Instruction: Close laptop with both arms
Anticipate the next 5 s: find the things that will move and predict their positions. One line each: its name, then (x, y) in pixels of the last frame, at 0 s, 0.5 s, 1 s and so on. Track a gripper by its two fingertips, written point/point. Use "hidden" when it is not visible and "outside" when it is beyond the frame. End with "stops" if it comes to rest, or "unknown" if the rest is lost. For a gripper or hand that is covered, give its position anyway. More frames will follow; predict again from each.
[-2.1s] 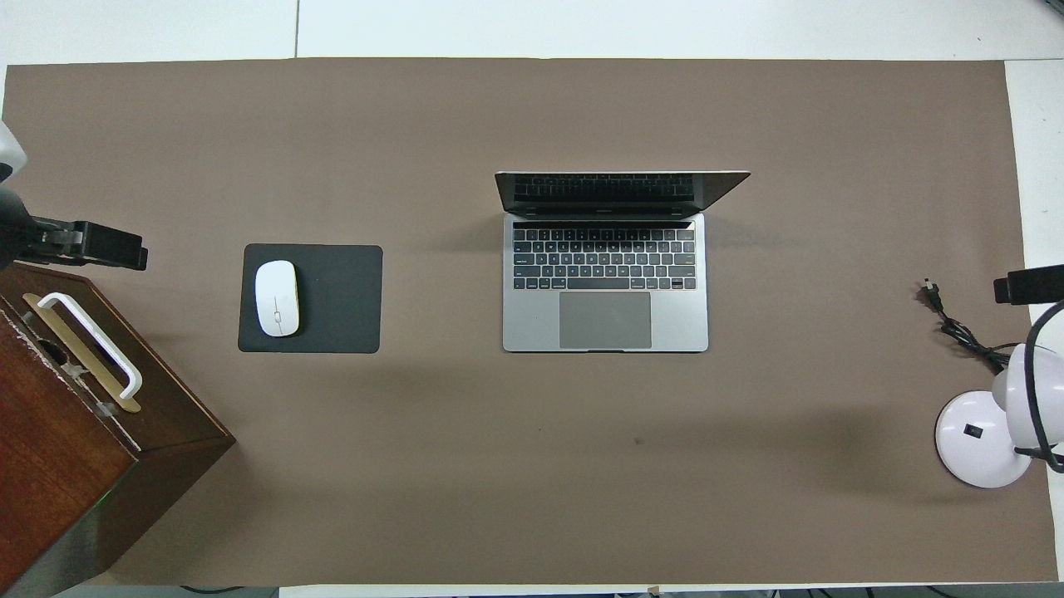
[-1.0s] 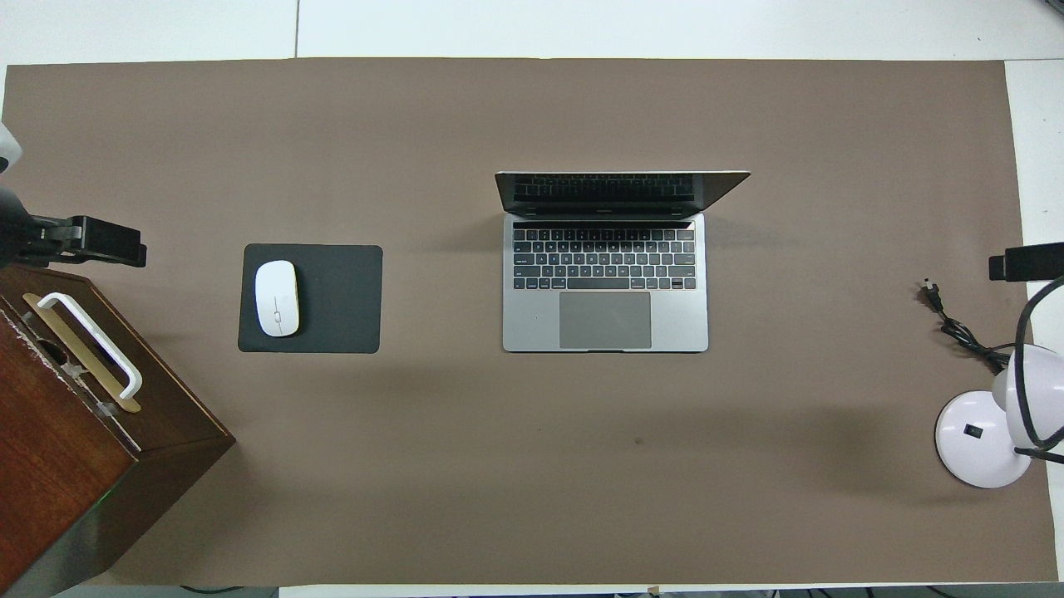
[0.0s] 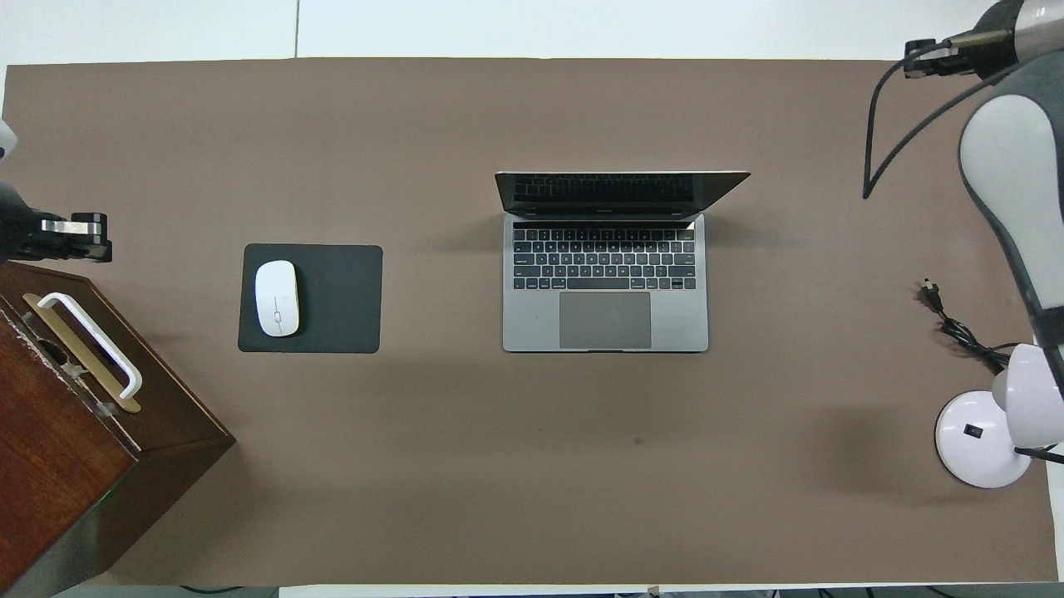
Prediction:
silver laptop: (609, 259) (609, 259) (609, 259) (609, 259) (609, 259) (609, 259) (608, 266) (607, 277) stops
robot's left gripper: (100, 250)/(99, 250) (120, 216)/(119, 216) (244, 223)/(243, 223) (343, 261)/(342, 261) (424, 282)/(423, 282) (482, 289)/(482, 289) (489, 290)/(489, 290) (501, 299)/(500, 299) (509, 307)/(508, 307) stops
robot's right gripper: (913, 66)/(913, 66) (789, 35)/(788, 35) (686, 58)/(685, 58) (644, 90)/(644, 90) (638, 122)/(637, 122) (638, 158)/(638, 158) (641, 180)/(640, 180) (649, 202)/(648, 202) (648, 221)/(647, 221) (644, 230)/(644, 229) (637, 241)/(637, 241)

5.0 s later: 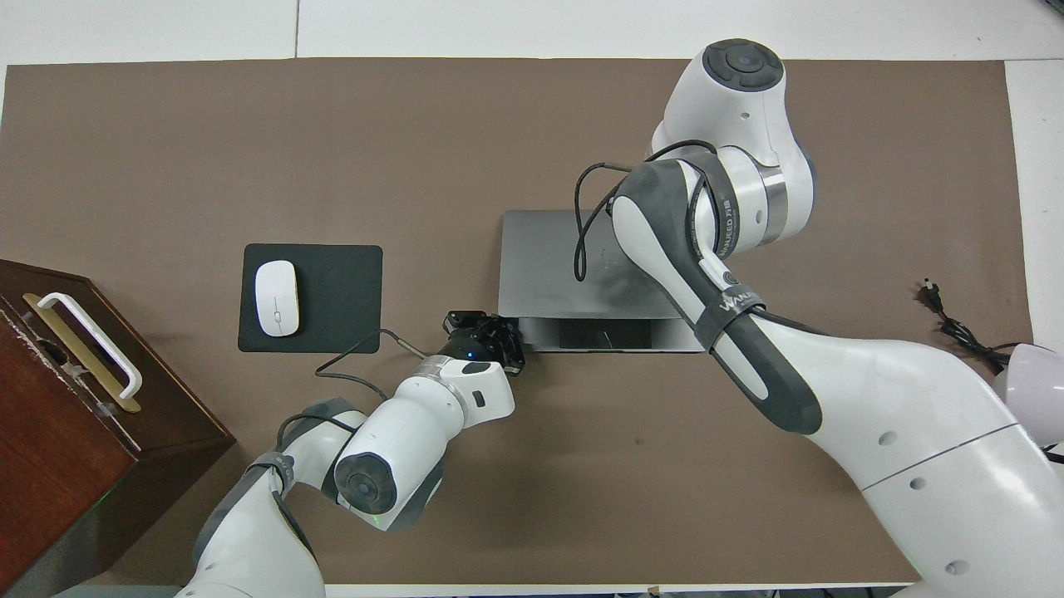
robot's left gripper: (508, 311)/(508, 311) (509, 313)/(508, 313) (509, 314)/(508, 314) (509, 316)/(508, 316) (509, 319)/(509, 319) (509, 320)/(508, 319) (499, 326)/(498, 326) (431, 357)/(431, 356) (273, 373)/(273, 372) (138, 342)/(88, 328) (49, 319)/outside
robot's right gripper: (637, 241)/(637, 240) (634, 245)/(633, 245) (633, 247)/(633, 247) (630, 242)/(630, 242) (671, 175)/(670, 175) (815, 145)/(764, 144) (927, 173)/(845, 174) (964, 203)/(879, 202) (1007, 237)/(914, 235) (1013, 281)/(915, 283) (1037, 290)/(939, 296)

